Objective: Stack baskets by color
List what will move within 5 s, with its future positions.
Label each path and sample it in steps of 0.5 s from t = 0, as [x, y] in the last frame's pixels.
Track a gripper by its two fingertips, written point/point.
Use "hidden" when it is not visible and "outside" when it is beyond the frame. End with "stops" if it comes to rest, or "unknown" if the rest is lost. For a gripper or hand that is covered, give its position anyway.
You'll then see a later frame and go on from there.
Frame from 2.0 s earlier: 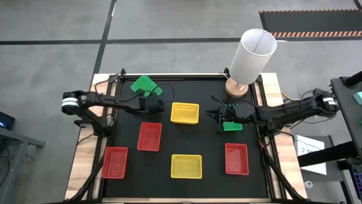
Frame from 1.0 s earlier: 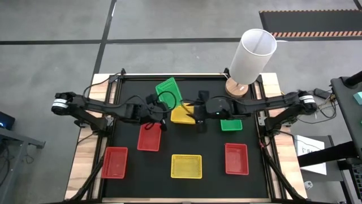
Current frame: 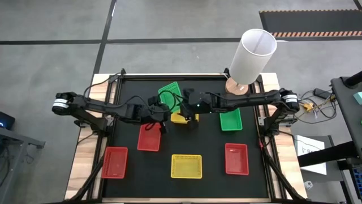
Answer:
green plastic basket: [171, 97] [173, 101] [174, 103] [176, 104] [179, 101] [199, 107] [216, 109] [228, 112] [231, 115] stops
left gripper: [163, 103]/[165, 104] [165, 106]/[167, 107] [166, 107]/[168, 109] [166, 106]/[170, 110] [165, 100]/[173, 115] [170, 111]/[173, 114] [172, 113]/[173, 114] stops
right gripper: [176, 109]/[177, 99] [178, 107]/[179, 100] [180, 105]/[180, 101] [182, 104]/[182, 102] [186, 102]/[186, 101] [207, 108]/[207, 106] [224, 111]/[224, 110] [236, 114]/[237, 113] [239, 116]/[241, 115] [238, 117]/[241, 117] [228, 123]/[233, 119]

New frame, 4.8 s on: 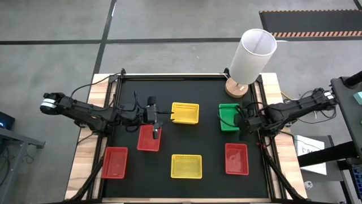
left gripper: [173, 112]/[174, 113] [176, 115]/[177, 116] [178, 118]/[179, 119] [177, 119]/[178, 122] [172, 124]/[172, 128] [162, 130]/[166, 135] [157, 133]/[165, 136] [156, 134]/[164, 137] [156, 135]/[164, 138] [157, 135]/[163, 137] [158, 136]/[161, 137]
right gripper: [236, 118]/[242, 117] [215, 130]/[218, 121] [208, 126]/[209, 124] stops

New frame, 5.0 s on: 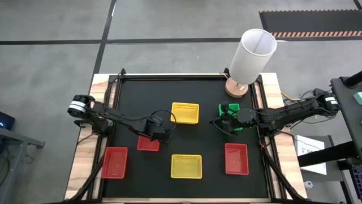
red plastic basket: [149, 137] [148, 135] [149, 134] [134, 150] [123, 159] [118, 160] [114, 161] [114, 163] stops
left gripper: [158, 136]/[161, 137] [157, 137]/[159, 138] [158, 136]/[160, 137] [144, 150]/[146, 151] [133, 158]/[135, 160] [128, 159]/[130, 160] [124, 160]/[125, 161] [124, 162]/[126, 163] [124, 162]/[127, 163] [122, 161]/[131, 160] [137, 160]/[147, 155]

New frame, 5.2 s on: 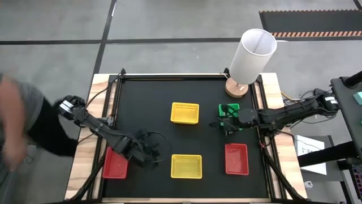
yellow plastic basket: [186, 166] [186, 166] [186, 166] [186, 166] [186, 166] [186, 166] [185, 165] [183, 156] [182, 132] [181, 117] [183, 111]
left gripper: [147, 161]/[157, 152] [160, 159]/[167, 148] [169, 156]/[173, 145] [170, 152]/[171, 143] [169, 150]/[169, 141] [169, 150]/[169, 141] [169, 150]/[169, 141] [164, 144]/[164, 134] [154, 133]/[153, 123] [147, 128]/[146, 119] [146, 128]/[145, 118]
right gripper: [208, 125]/[209, 124] [202, 141]/[203, 138] [197, 161]/[199, 158] [194, 175]/[195, 169] [190, 178]/[190, 171] [188, 179]/[188, 174] [187, 177]/[187, 174] [186, 167]/[186, 165] [183, 142]/[183, 141] [182, 126]/[182, 125] [183, 121]/[183, 119]

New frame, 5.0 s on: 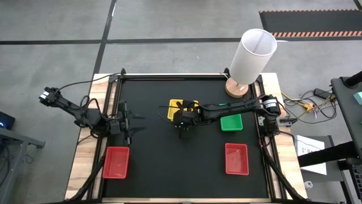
left gripper: [146, 128]/[145, 118] [146, 128]/[146, 118] [147, 127]/[146, 118] [147, 127]/[147, 118] [153, 132]/[152, 122] [166, 142]/[166, 133] [174, 151]/[173, 143] [175, 155]/[174, 146] stops
right gripper: [183, 121]/[183, 119] [184, 121]/[184, 119] [184, 122]/[184, 118] [184, 122]/[184, 115] [192, 133]/[193, 124] [210, 155]/[212, 147] [222, 163]/[228, 159] [224, 162]/[232, 159] [223, 161]/[231, 160] [224, 160]/[230, 160] [226, 159]/[230, 159]

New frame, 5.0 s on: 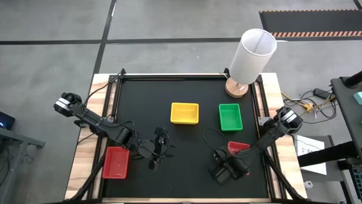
red plastic basket: [238, 158] [239, 158] [238, 158] [224, 156] [203, 148] [191, 142] stops
left gripper: [174, 156]/[176, 147] [174, 156]/[177, 147] [175, 154]/[177, 146] [175, 154]/[177, 146] [180, 162]/[181, 152] [191, 164]/[189, 154] [184, 158]/[183, 149] [180, 155]/[179, 148] [176, 153]/[175, 148] [173, 151]/[173, 147] [177, 152]/[176, 148]
right gripper: [226, 159]/[230, 159] [227, 159]/[230, 159] [227, 160]/[229, 160] [216, 162]/[218, 162] [204, 158]/[205, 157] [196, 151]/[196, 150] stops

